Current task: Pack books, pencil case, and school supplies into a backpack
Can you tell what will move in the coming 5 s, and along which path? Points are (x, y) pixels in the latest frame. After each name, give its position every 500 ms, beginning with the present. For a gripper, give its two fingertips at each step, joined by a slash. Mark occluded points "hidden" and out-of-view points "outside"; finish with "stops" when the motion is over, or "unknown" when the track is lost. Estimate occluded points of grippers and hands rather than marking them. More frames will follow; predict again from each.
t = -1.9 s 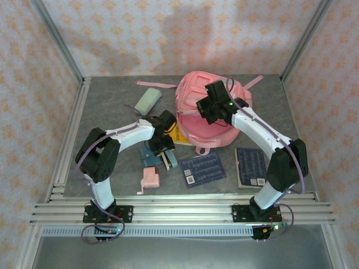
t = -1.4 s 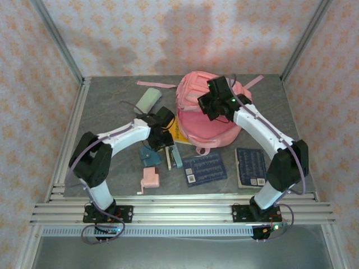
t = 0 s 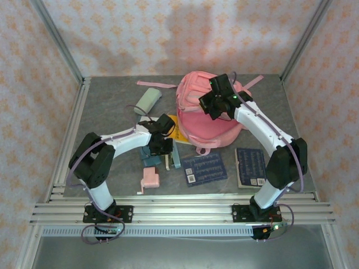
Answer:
blue and cream stapler: (173, 155) (184, 130) (200, 114) hidden hidden (218, 96) (218, 97) hidden hidden hidden hidden
robot's left gripper: (169, 154)/(169, 154) (179, 132)/(179, 131) (202, 114)/(202, 114) (221, 95)/(227, 88) (211, 103)/(226, 93) (195, 105)/(211, 99) (167, 118)/(185, 113) (131, 162)/(153, 163) (139, 172)/(160, 173) (148, 173)/(160, 173) (149, 173)/(161, 173)
robot's right gripper: (197, 108)/(197, 108) (199, 98)/(199, 98) (199, 85)/(199, 85) (192, 77)/(192, 77) (198, 71)/(198, 71) (198, 73)/(198, 73) (199, 79)/(199, 79) (198, 96)/(198, 96) (198, 101)/(198, 101) stops

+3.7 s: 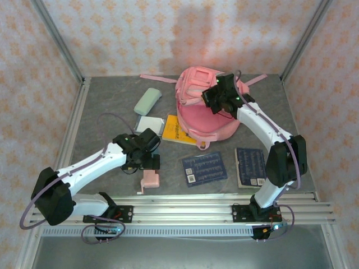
pink backpack: (210, 103) (210, 103) (210, 103) (210, 103) (210, 103) (210, 103) (207, 104) (201, 103) (200, 102) (201, 103) (203, 104)
pink crank pencil sharpener: (150, 178) (151, 178) (151, 178) (152, 178) (150, 179) (164, 145) (193, 117) (201, 108) hidden hidden (196, 91)
robot's left gripper: (134, 167)/(156, 168) (143, 173)/(161, 174) (149, 173)/(161, 173) (148, 173)/(162, 173) (147, 175)/(159, 175) (159, 140)/(171, 137) (190, 115)/(199, 106) (191, 102)/(196, 92) (196, 91)/(204, 76) (191, 102)/(203, 89) (182, 117)/(197, 106)
robot's right gripper: (198, 99)/(198, 99) (198, 102)/(198, 102) (198, 104)/(198, 104) (198, 104)/(198, 104) (198, 104)/(198, 104) (197, 93)/(197, 93) (194, 72)/(194, 72) (183, 73)/(183, 73) (184, 78)/(184, 78) (195, 69)/(195, 69) (195, 71)/(195, 71)

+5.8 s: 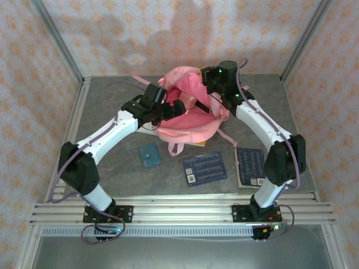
pink backpack: (194, 105) (220, 108) (222, 108) (221, 108) (221, 108) (220, 106) (220, 105) stops
blue and cream stapler: (200, 105) (224, 96) hidden hidden hidden hidden hidden hidden hidden hidden hidden
pink crank pencil sharpener: (187, 101) (211, 96) (217, 95) hidden hidden hidden hidden hidden (215, 92) (214, 92) hidden
pale green pencil case: hidden hidden hidden hidden (147, 101) (146, 102) (148, 102) (157, 103) (175, 105) (206, 104) hidden
robot's left gripper: (166, 118)/(184, 112) (179, 100)/(197, 94) (175, 100)/(194, 96) (138, 88)/(157, 89) (141, 99)/(159, 100) (138, 101)/(155, 104) (143, 103)/(154, 104) (144, 99)/(154, 97) (175, 115)/(183, 110) (211, 112)/(215, 105) (221, 97)/(225, 85)
robot's right gripper: (197, 72)/(197, 72) (221, 81)/(221, 81) (219, 89)/(219, 89) (214, 94)/(214, 94) (214, 98)/(214, 98) (211, 100)/(211, 100) (210, 99)/(210, 99) (211, 85)/(211, 85) (209, 81)/(209, 81) (207, 76)/(207, 76) (194, 76)/(194, 76)

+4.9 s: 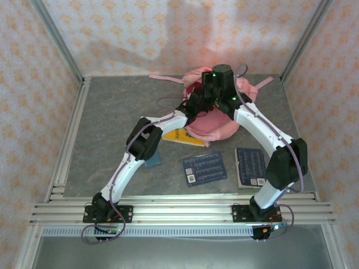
pale green pencil case: hidden hidden hidden (213, 95) (214, 100) (213, 107) hidden hidden hidden hidden (214, 103)
robot's left gripper: (218, 100)/(221, 92) (221, 101)/(228, 87) (209, 108)/(220, 94) (189, 111)/(200, 100) (152, 127)/(171, 118) (157, 134)/(174, 123) (178, 117)/(188, 100) (192, 93)/(192, 93) (189, 97)/(189, 97) (188, 99)/(189, 99) (181, 94)/(191, 84)
robot's right gripper: (197, 77)/(197, 77) (195, 77)/(195, 77) (206, 70)/(206, 70) (205, 72)/(205, 72) (202, 84)/(202, 84) (197, 96)/(197, 96) (190, 102)/(190, 102) (187, 101)/(191, 104) (193, 111)/(205, 99) (194, 117)/(200, 105) (213, 81)/(214, 81)

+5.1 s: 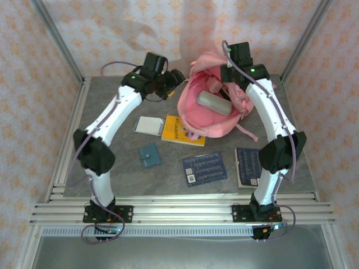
pink backpack: (215, 97) (228, 98) (230, 105) (230, 106) (230, 106) (230, 106) (230, 106) (227, 110) (224, 111) (222, 110) (221, 110)
pink crank pencil sharpener: (214, 85) (236, 88) hidden hidden hidden hidden hidden hidden hidden hidden hidden
pale green pencil case: (214, 103) (229, 105) (226, 109) (225, 112) (225, 112) (225, 112) (225, 112) (224, 115) (220, 117) (216, 118) (215, 119)
teal wallet: (150, 155) (150, 155) (150, 155) (150, 155) (151, 155) (150, 154) (156, 150) (172, 124) hidden hidden hidden
robot's left gripper: (175, 92)/(185, 82) (146, 111)/(160, 102) (136, 148)/(156, 143) (143, 156)/(159, 154) (150, 156)/(157, 154) (150, 153)/(157, 152) (156, 148)/(161, 146) (170, 121)/(175, 119) (201, 107)/(206, 104) (218, 100)/(223, 97) (221, 107)/(233, 97)
robot's right gripper: (222, 73)/(222, 72) (239, 72)/(240, 72) (217, 94)/(218, 94) (216, 97)/(217, 97) (215, 97)/(216, 97) (216, 97)/(216, 97) (216, 97)/(217, 97) (218, 95)/(219, 95) (217, 92)/(217, 92) (213, 92)/(213, 92) (213, 91)/(214, 91)

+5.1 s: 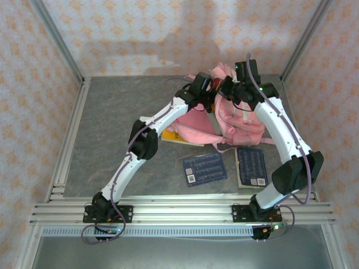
pink backpack: (221, 110) (222, 109) (227, 105) (227, 105) stops
pale green pencil case: (215, 119) (215, 119) (220, 109) hidden hidden hidden hidden hidden hidden hidden hidden
dark blue book: (204, 169) (204, 169) (204, 169) (204, 169) (204, 169) (203, 169) (199, 168) (195, 168) stops
robot's left gripper: (221, 106)/(234, 95) (215, 107)/(229, 97) (191, 112)/(205, 101) (166, 128)/(182, 119) (170, 157)/(187, 157) (183, 156)/(199, 159) (189, 158)/(204, 162) (184, 162)/(199, 166) (180, 163)/(195, 165) (180, 163)/(188, 164) (181, 164)/(185, 164)
robot's right gripper: (213, 90)/(214, 90) (219, 89)/(219, 89) (220, 76)/(220, 76) (200, 82)/(211, 81) (211, 127)/(217, 127) (225, 172)/(225, 172) (217, 174)/(217, 174) (209, 160)/(209, 160) (208, 154)/(212, 155) (209, 170)/(214, 172) (208, 170)/(213, 172)

